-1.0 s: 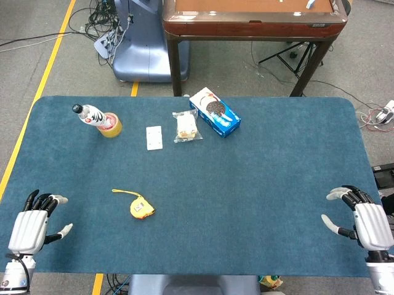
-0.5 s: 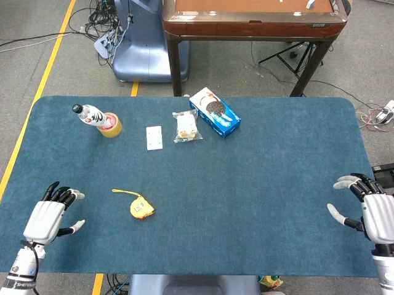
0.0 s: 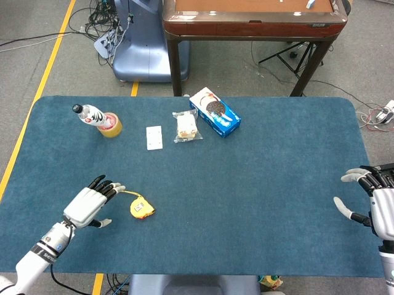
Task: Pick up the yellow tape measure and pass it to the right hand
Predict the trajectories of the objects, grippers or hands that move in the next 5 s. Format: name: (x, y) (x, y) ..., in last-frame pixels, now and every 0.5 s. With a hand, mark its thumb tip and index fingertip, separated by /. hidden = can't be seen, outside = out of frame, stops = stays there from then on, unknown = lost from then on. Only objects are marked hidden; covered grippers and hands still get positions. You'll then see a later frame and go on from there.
yellow tape measure: (142, 208) (142, 208) (142, 208) (142, 208) (142, 208) (143, 205) (149, 194) (156, 187) (162, 186) (166, 187) (167, 186)
left robot hand: (111, 220)/(125, 188) (132, 221)/(151, 191) (133, 220)/(152, 195) (134, 220)/(151, 198) (135, 220)/(151, 200) (139, 216)/(150, 195) (147, 206)/(155, 183) (156, 200)/(162, 175) (162, 200)/(167, 174) (167, 201)/(171, 175) (169, 200)/(172, 173)
right robot hand: (334, 197)/(341, 179) (339, 200)/(347, 182) (342, 202)/(348, 184) (340, 202)/(347, 184) (338, 202)/(346, 185) (325, 201)/(331, 183) (276, 197)/(276, 178) (229, 198)/(227, 178) (207, 198)/(205, 178) (192, 195)/(189, 173) (182, 195)/(179, 174)

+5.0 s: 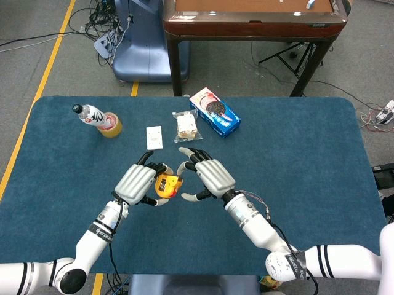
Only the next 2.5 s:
right robot hand: (182, 195)/(179, 174) (180, 195)/(178, 175) (183, 194)/(182, 179) (183, 192)/(183, 181) (183, 187)/(184, 182) (184, 185)/(186, 182)

